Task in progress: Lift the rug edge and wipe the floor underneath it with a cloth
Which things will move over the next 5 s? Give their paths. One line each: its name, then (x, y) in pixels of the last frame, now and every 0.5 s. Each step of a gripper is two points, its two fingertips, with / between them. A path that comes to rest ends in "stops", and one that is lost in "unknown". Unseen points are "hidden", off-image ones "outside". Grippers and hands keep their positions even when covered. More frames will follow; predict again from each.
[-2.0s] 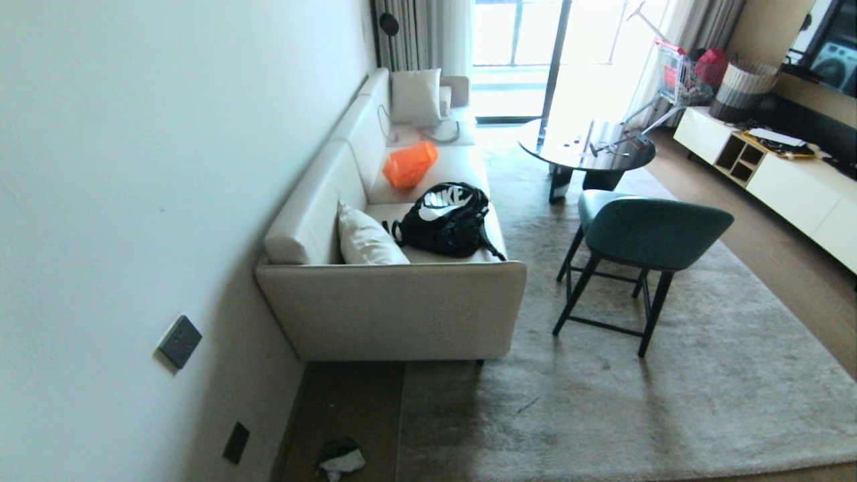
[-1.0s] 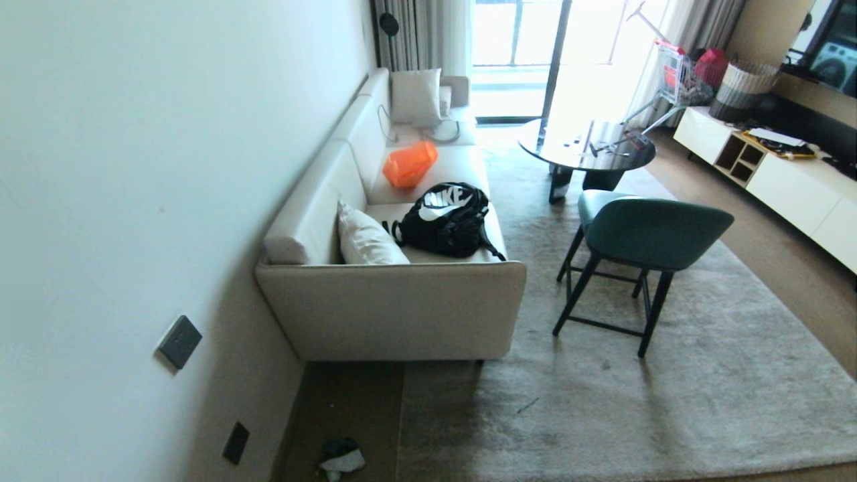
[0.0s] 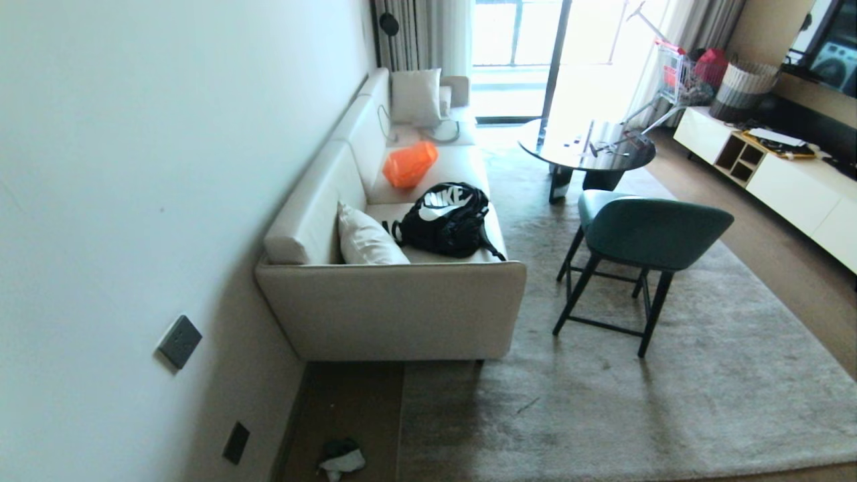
green and grey cloth: (340, 459) (340, 459) (340, 458) (338, 455) (337, 453) (334, 447) (332, 442) (328, 433) (323, 424) (317, 415) (315, 413)

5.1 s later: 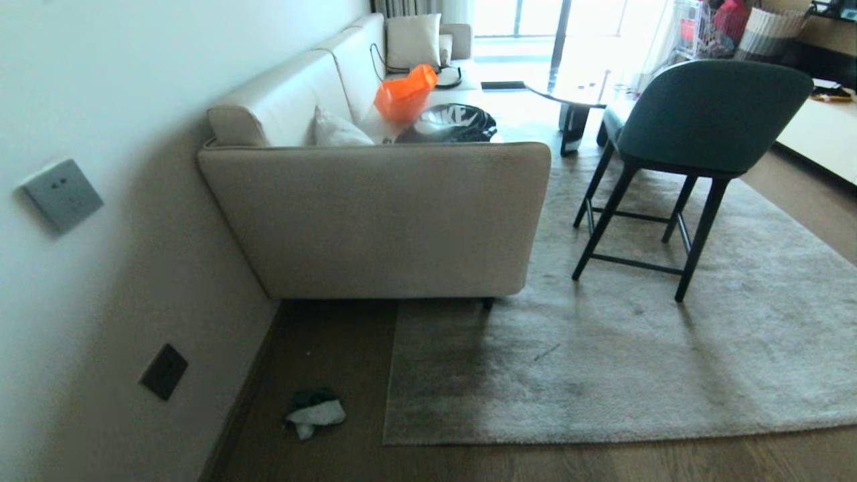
green and grey cloth: (315, 412) (315, 411) (314, 407) (313, 402) (312, 382) (309, 362) (304, 343) (299, 325) (292, 308) (284, 291) (274, 274)

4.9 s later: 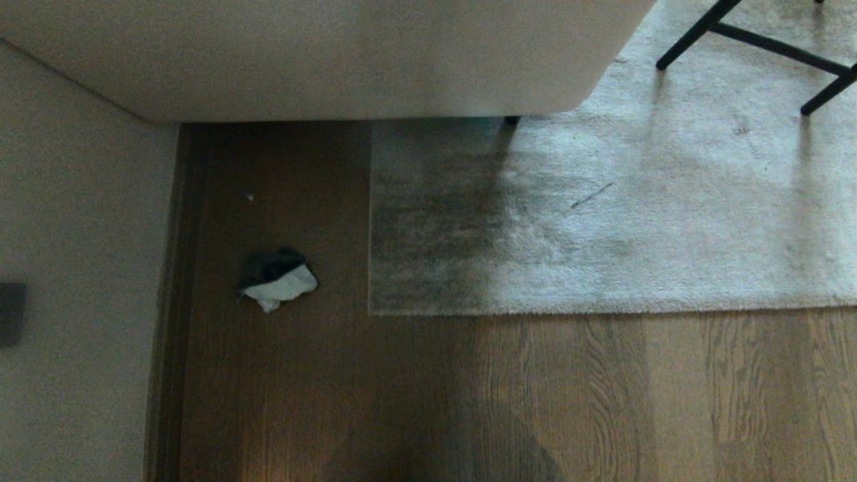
green and grey cloth: (277, 278) (264, 261) (249, 245) (229, 228) (205, 213) stops
robot's left gripper: outside outside outside outside outside outside outside outside outside (147, 385)/(149, 385) (180, 304)/(197, 304)

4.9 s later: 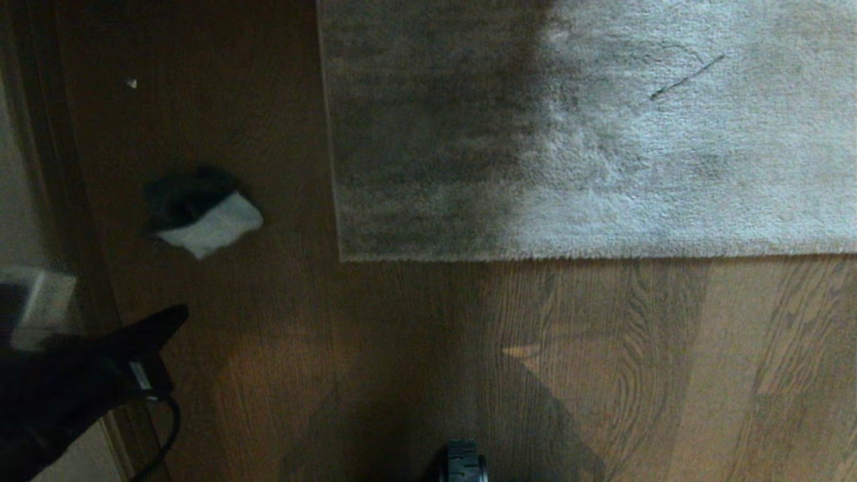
robot's left gripper: (184, 313)/(188, 313) (160, 305)/(208, 301) (130, 308)/(198, 293) (124, 306)/(199, 286) (135, 269)/(208, 249) (168, 241)/(236, 222) (190, 239)/(253, 222) (185, 238)/(247, 223) (186, 240)/(239, 228) (211, 237)/(216, 236) (207, 234)/(212, 233)

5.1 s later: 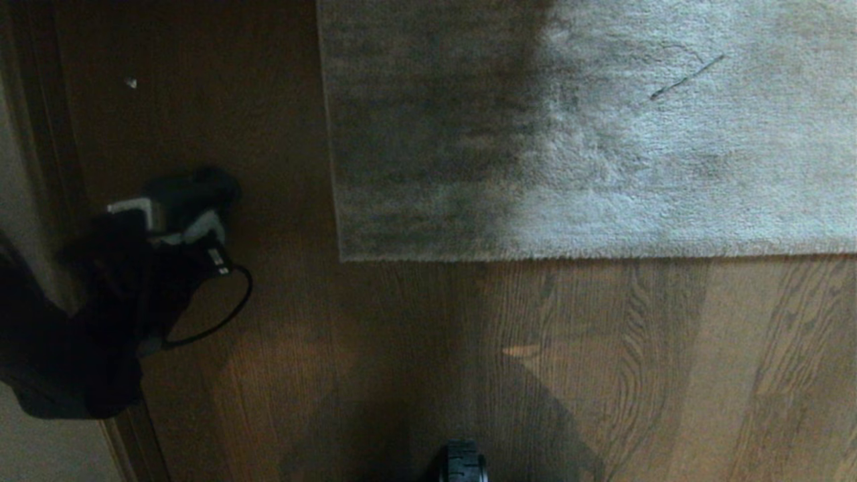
green and grey cloth: (191, 212) (189, 225) (193, 259) (187, 265) (162, 249) (141, 284) (115, 349) (86, 416) (109, 444) stops
robot's left gripper: (204, 238)/(209, 237) (193, 261)/(199, 260) (190, 290)/(197, 289) (187, 308)/(194, 307) (167, 288)/(175, 288) (142, 317)/(150, 317) (112, 394)/(121, 394) (71, 481)/(80, 481) outside stops

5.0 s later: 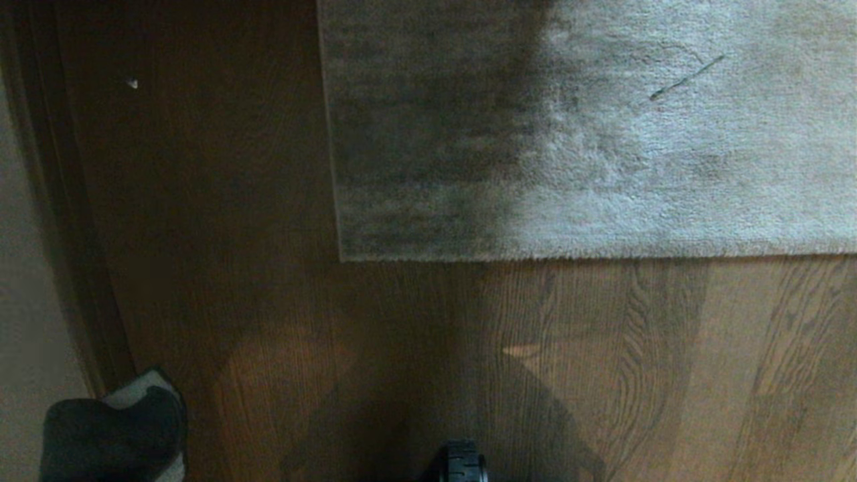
green and grey cloth: (113, 447) (77, 440) (47, 434) stops
robot's right gripper: outside outside outside outside outside outside outside (849, 448)/(851, 447) (762, 437)/(763, 435) (676, 383)/(676, 381) (589, 320)/(590, 320)

